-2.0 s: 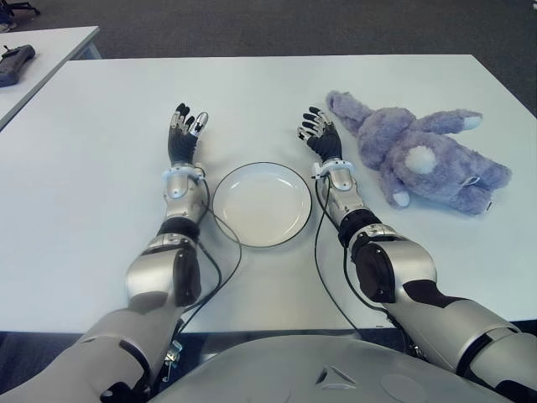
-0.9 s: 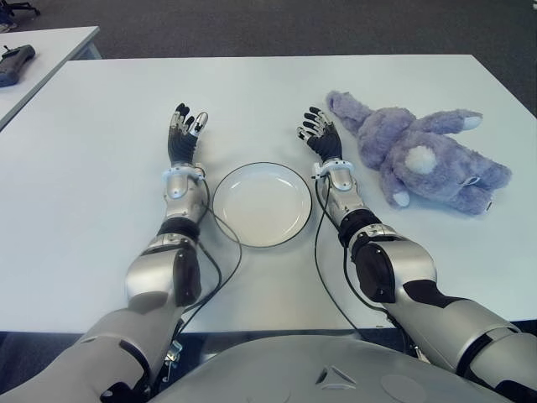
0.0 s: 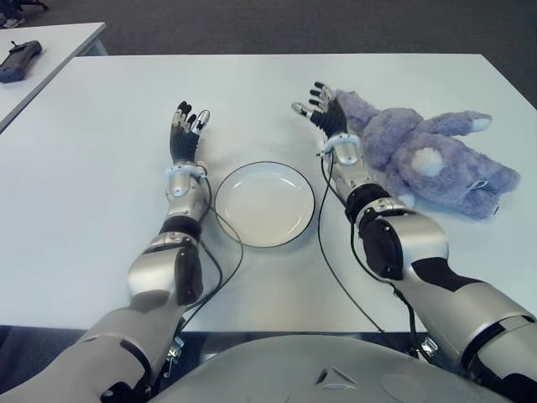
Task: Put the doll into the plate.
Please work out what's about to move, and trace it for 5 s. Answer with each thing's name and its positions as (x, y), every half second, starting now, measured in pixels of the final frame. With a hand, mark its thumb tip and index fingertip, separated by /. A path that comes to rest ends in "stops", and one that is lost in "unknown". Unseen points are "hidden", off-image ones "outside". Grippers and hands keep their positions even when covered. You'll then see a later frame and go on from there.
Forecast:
right robot hand: (294, 105)/(315, 83) (300, 72)/(321, 47) (300, 43)/(325, 12) (323, 12)/(348, 3) outside outside outside outside outside (454, 83)/(486, 38) (454, 101)/(478, 61)

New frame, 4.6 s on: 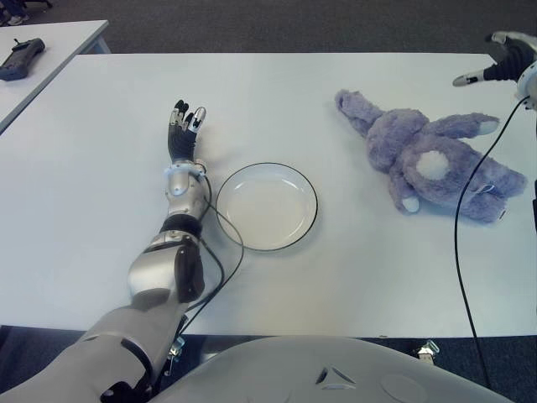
purple plush rabbit doll: (433, 160) (433, 160) (433, 160) (431, 160) (429, 160) (428, 161) (425, 161) (419, 160) (412, 159) (402, 158) (391, 156)
right robot hand: (454, 83)/(486, 38) (455, 105)/(476, 67) (455, 128)/(466, 96) (445, 144)/(448, 114) (438, 146)/(438, 118) (434, 147)/(431, 119) (429, 148)/(427, 121) (420, 148)/(418, 122) (413, 147)/(411, 122) (402, 146)/(401, 122) (391, 144)/(389, 121)

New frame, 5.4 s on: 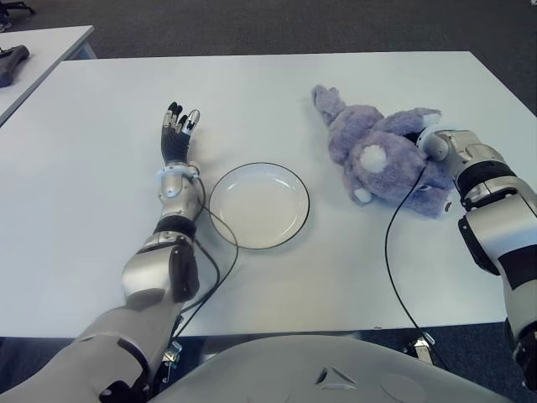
purple plush rabbit doll: (382, 154) (372, 154) (362, 154) (353, 155) (347, 156) (342, 156) (341, 156) (346, 157) stops
right robot hand: (381, 143)/(379, 120) (371, 143)/(368, 120) (361, 143)/(359, 121) (351, 144)/(349, 122) (345, 145)/(342, 123) (341, 146)/(338, 123) (339, 146)/(337, 123) (348, 144)/(347, 119) (362, 139)/(366, 107) (374, 129)/(379, 95) (381, 121)/(393, 84)

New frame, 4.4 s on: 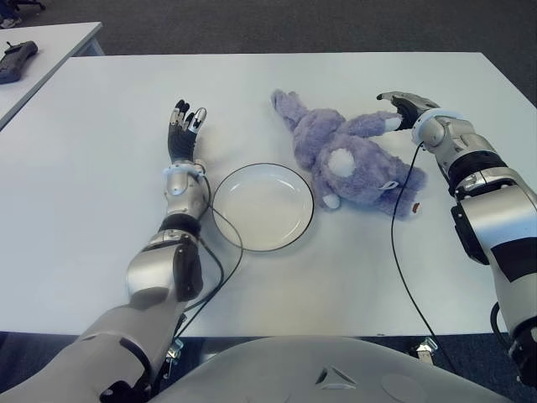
right robot hand: (373, 131)/(377, 97) (380, 123)/(390, 86) (387, 115)/(404, 76) (394, 107)/(417, 65) (396, 59)/(430, 11) (388, 40)/(424, 0) (377, 49)/(407, 0) (361, 93)/(371, 27) (358, 123)/(355, 57) (363, 136)/(353, 69) (372, 141)/(360, 78)

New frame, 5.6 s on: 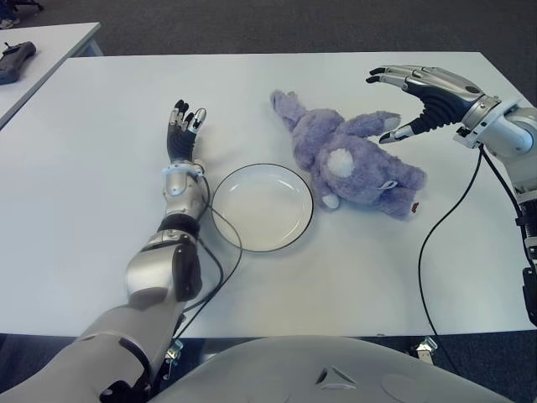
right robot hand: (379, 141)/(366, 80) (382, 142)/(368, 81) (384, 145)/(369, 83) (389, 147)/(372, 84) (396, 152)/(375, 87) (388, 160)/(367, 98) (373, 169)/(354, 112) (360, 176)/(342, 123) (348, 182)/(332, 132) (342, 183)/(333, 131) (338, 186)/(333, 133)

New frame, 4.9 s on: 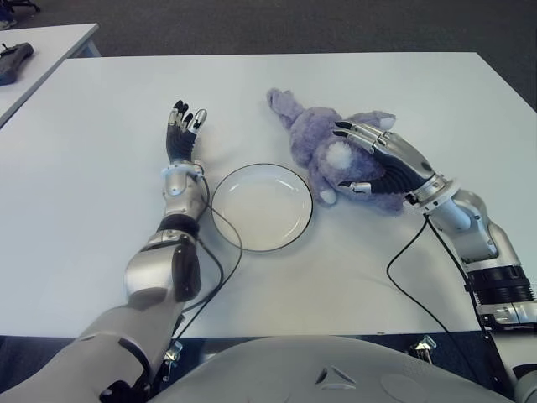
purple plush rabbit doll: (345, 154) (344, 154) (344, 154) (343, 152) (340, 142) (337, 131) (336, 125) (336, 122) stops
left robot hand: (204, 111)/(180, 102) (200, 109)/(179, 102) (196, 107)/(179, 102) (194, 106)/(178, 102) (190, 106)/(177, 103) (188, 107)/(176, 104) stops
right robot hand: (338, 186)/(332, 133) (337, 186)/(333, 134) (337, 188)/(335, 135) (337, 185)/(337, 134) (335, 168)/(341, 126) (330, 152)/(343, 117) (326, 143)/(343, 111) (326, 140)/(343, 108) (327, 139)/(345, 106) (325, 140)/(347, 105) (327, 134)/(349, 96)

